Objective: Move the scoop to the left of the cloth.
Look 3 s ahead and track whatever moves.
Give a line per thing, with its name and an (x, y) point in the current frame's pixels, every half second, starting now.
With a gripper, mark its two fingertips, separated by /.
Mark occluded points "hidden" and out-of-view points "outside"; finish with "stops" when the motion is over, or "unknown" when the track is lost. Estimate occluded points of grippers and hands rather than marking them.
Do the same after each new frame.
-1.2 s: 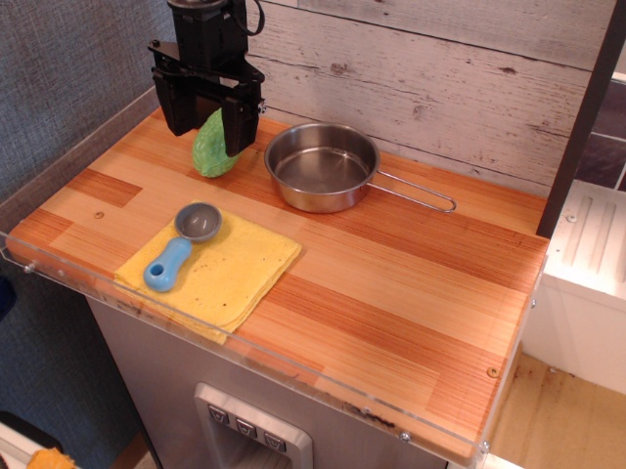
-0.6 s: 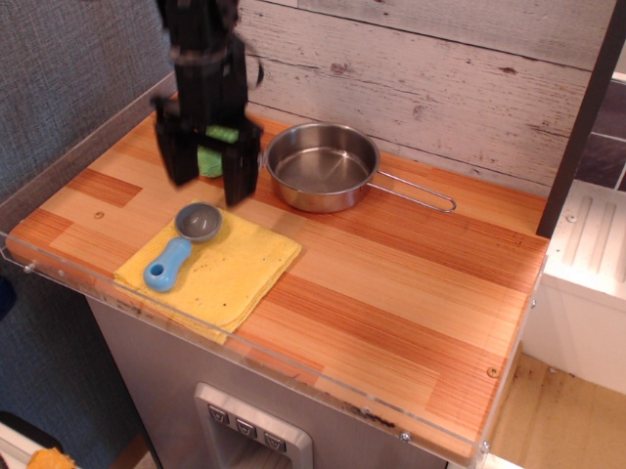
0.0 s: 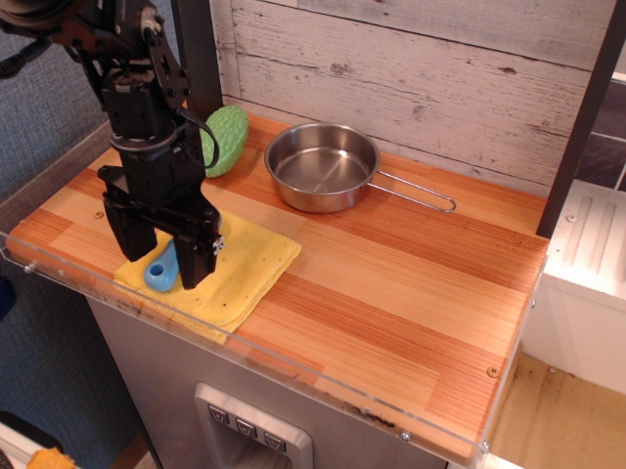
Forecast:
blue-handled gray scoop: (184, 245) (188, 248) (187, 241) (127, 199) (77, 177) (89, 189) (91, 190)
black robot gripper: (138, 257)/(193, 285) (148, 269)/(190, 292) (149, 271)/(179, 287) (89, 229)/(115, 241) (41, 204)/(65, 215) (49, 216)/(81, 234) (46, 208)/(90, 235)

